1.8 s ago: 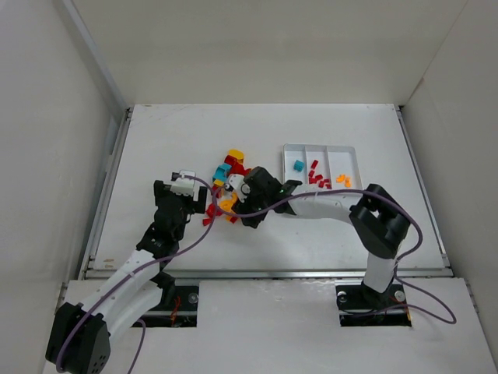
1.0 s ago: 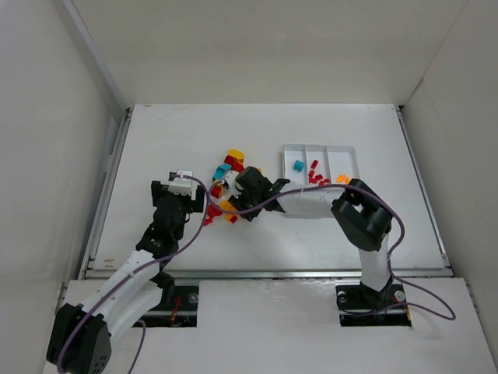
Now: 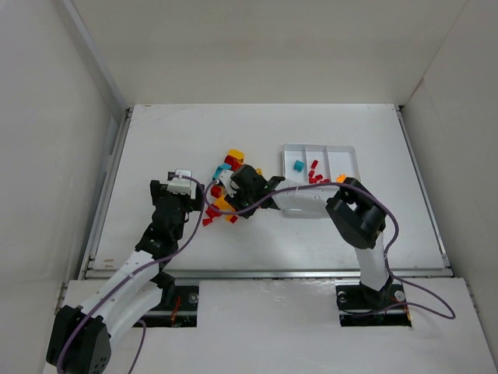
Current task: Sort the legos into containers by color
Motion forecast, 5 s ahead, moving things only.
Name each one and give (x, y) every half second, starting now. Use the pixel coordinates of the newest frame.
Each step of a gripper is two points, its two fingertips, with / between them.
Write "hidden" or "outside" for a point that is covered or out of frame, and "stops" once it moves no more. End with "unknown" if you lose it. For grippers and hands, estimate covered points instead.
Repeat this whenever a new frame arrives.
orange rectangular brick: hidden hidden (269, 186) (341, 171) (344, 190) stops
robot's left gripper: (165, 184)/(196, 187) (166, 184)/(196, 187) (171, 184)/(199, 188) (196, 192)/(213, 202) (215, 193)/(227, 214) (229, 212)/(217, 231) (231, 213)/(220, 224) (233, 213)/(223, 223) (233, 219)/(230, 222) (236, 215)/(226, 224) (231, 215)/(228, 217)
robot's right gripper: (238, 214)/(241, 210) (241, 216)/(243, 213) (268, 182)/(270, 180) (342, 175)/(346, 175) (339, 176)/(353, 175) (328, 167)/(343, 165) (324, 167)/(339, 164) stops

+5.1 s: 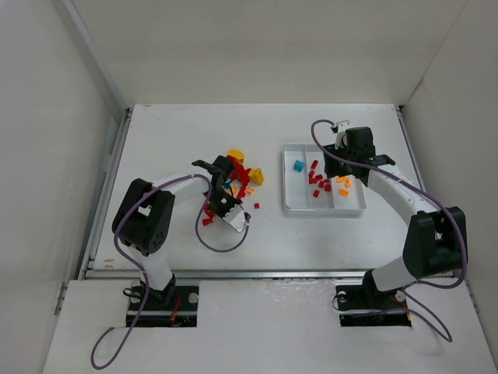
orange rectangular brick: hidden (258, 171) (265, 161) hidden hidden hidden (270, 173) (279, 160) hidden (335, 169) (334, 168)
robot's left gripper: (231, 215)/(229, 218) (259, 177)/(258, 180) (267, 159)/(267, 163) (271, 168)/(271, 172) (275, 174)/(275, 178) (276, 175)/(275, 179) (276, 168)/(275, 192) (261, 160)/(266, 197) (226, 164)/(245, 191) (216, 183)/(231, 204) (213, 200)/(220, 223)
robot's right gripper: (325, 170)/(339, 167) (319, 159)/(342, 149) (288, 158)/(300, 142) (277, 182)/(276, 162) (269, 183)/(266, 166) (268, 180)/(266, 173) (266, 180)/(265, 173) (306, 150)/(314, 149) (339, 168)/(347, 169) (330, 160)/(353, 165) (308, 137)/(336, 130)

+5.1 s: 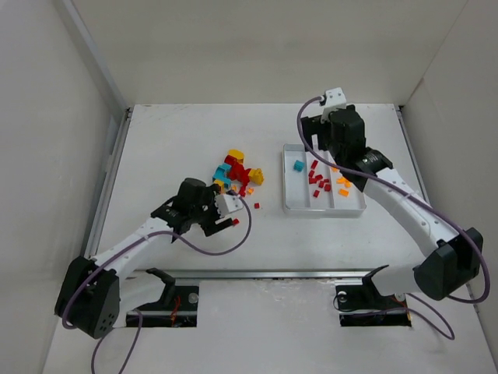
tiny red square brick: (257, 206) (257, 206) (257, 206) (257, 206) (257, 206) hidden hidden hidden hidden (312, 184) hidden
robot's left gripper: (214, 201)/(222, 223) (166, 184)/(191, 186) (161, 188)/(185, 183) (162, 188)/(185, 183) (162, 188)/(185, 183) (166, 188)/(188, 183) (167, 189)/(189, 184) (168, 189)/(189, 185) (164, 189)/(185, 183) stops
robot's right gripper: (307, 132)/(335, 124) (274, 136)/(299, 123) (255, 196)/(272, 189) (253, 207)/(264, 203) (255, 204)/(258, 203) (283, 168)/(286, 167) (309, 181)/(321, 181) (282, 183)/(299, 178) (229, 221)/(247, 206) (230, 224)/(240, 216) (234, 219)/(238, 216)

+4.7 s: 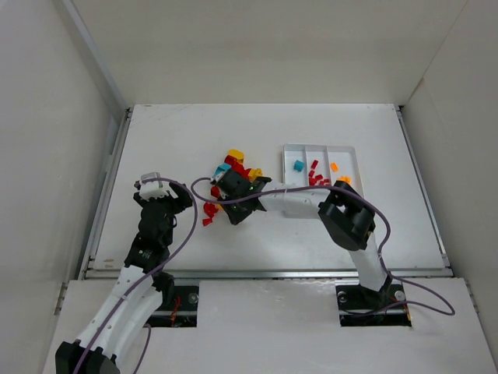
large yellow brick: (258, 177) hidden hidden (258, 177) (258, 177) (258, 178) (257, 179) (259, 178) (249, 183) (242, 192) (241, 195)
chunky yellow block: (253, 174) hidden hidden (253, 174) (253, 174) (253, 174) (251, 176) (254, 175) (244, 178) (236, 185) (236, 188)
large red brick assembly: (239, 173) (239, 173) (239, 173) (239, 173) (239, 173) (239, 174) (238, 174) (240, 171) (230, 172) (222, 177) (222, 180)
robot's left gripper: (161, 190)/(182, 184) (161, 190)/(182, 184) (161, 190)/(183, 184) (163, 190)/(184, 185) (163, 189)/(184, 184) (162, 189)/(184, 184) (164, 190)/(184, 186) (185, 183)/(209, 193) (213, 175)/(220, 203) (239, 183)/(234, 203) (238, 188)/(235, 198)
robot's right gripper: (233, 221)/(236, 218) (253, 200)/(258, 198) (316, 174)/(322, 175) (288, 171)/(311, 169) (254, 171)/(273, 164) (250, 181)/(263, 168) (254, 180)/(259, 174) (257, 179)/(262, 173) (247, 181)/(252, 177) (239, 190)/(244, 186) (239, 191)/(245, 188)

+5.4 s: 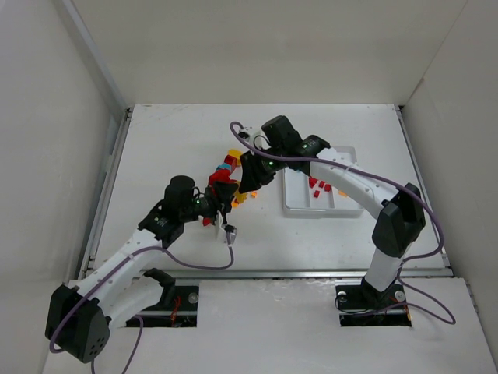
large yellow brick: (241, 195) (267, 187) (310, 179) (339, 176) (342, 180) hidden hidden hidden hidden hidden hidden
chunky yellow block: (236, 188) (231, 187) (232, 188) (233, 189) (235, 188) (237, 185) hidden hidden hidden (233, 187) (269, 166)
robot's left gripper: (238, 187)/(236, 194) (229, 183)/(228, 191) (230, 185)/(230, 194) (232, 187)/(232, 196) (233, 187)/(234, 196) (232, 178)/(236, 188) (232, 178)/(236, 188) (230, 175)/(234, 185) (224, 166)/(235, 191) (224, 174)/(229, 186) (229, 176)/(233, 186)
robot's right gripper: (239, 191)/(244, 187) (264, 183)/(270, 180) (324, 163)/(333, 162) (336, 173)/(344, 172) (307, 159)/(328, 154) (240, 176)/(251, 163) (229, 184)/(238, 174) (226, 180)/(231, 176) (225, 180)/(230, 176) (227, 180)/(232, 176) (248, 171)/(254, 168)

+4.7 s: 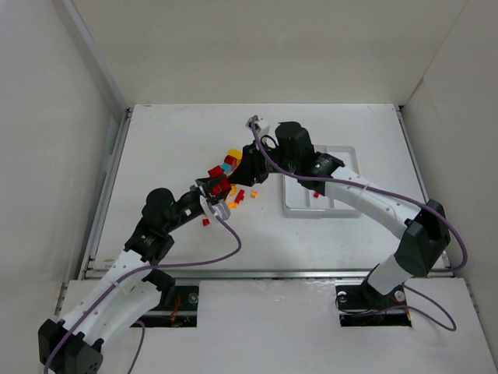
chunky yellow block: (233, 187) (290, 155) (331, 175) (339, 176) (335, 163) (339, 163) (344, 163) stops
large red brick assembly: (219, 180) (221, 183) (222, 184) (223, 183) (223, 183) (231, 189) (238, 196) stops
robot's left gripper: (226, 176)/(231, 186) (226, 182)/(230, 191) (226, 182)/(230, 192) (226, 181)/(230, 190) (225, 180)/(229, 190) (228, 183)/(232, 193) (245, 197)/(246, 208) (245, 197)/(246, 208) (245, 192)/(246, 215) (239, 182)/(244, 212) (239, 180)/(244, 212)
robot's right gripper: (228, 180)/(233, 175) (283, 148)/(290, 146) (333, 174)/(342, 176) (338, 176)/(347, 177) (329, 160)/(344, 161) (319, 154)/(337, 150) (256, 209)/(259, 188) (247, 207)/(248, 193) (245, 207)/(245, 196) stops

